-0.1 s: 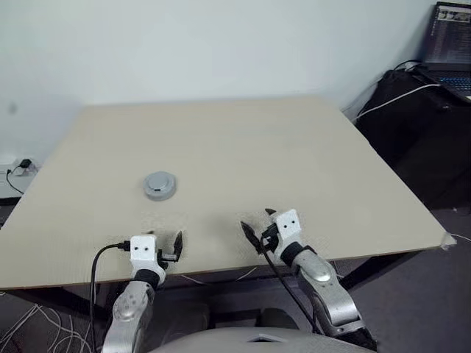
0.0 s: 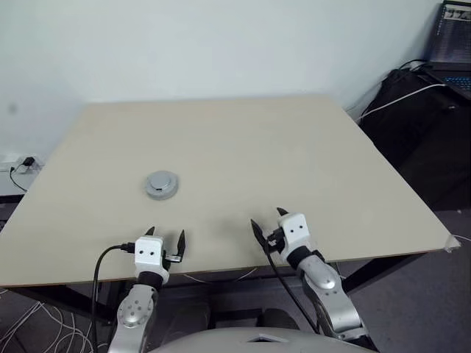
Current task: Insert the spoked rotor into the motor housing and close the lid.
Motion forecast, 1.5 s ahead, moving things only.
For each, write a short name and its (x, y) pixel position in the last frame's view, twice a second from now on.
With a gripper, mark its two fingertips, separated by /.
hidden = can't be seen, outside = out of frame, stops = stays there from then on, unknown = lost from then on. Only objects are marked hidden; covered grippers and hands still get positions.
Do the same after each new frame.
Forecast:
left gripper: (155, 226)/(183, 229) (156, 223)/(185, 226) (157, 221)/(187, 223) (158, 218)/(188, 221)
right gripper: (251, 219)/(277, 207) (258, 220)/(285, 210) (266, 221)/(294, 213) (271, 222)/(301, 216)

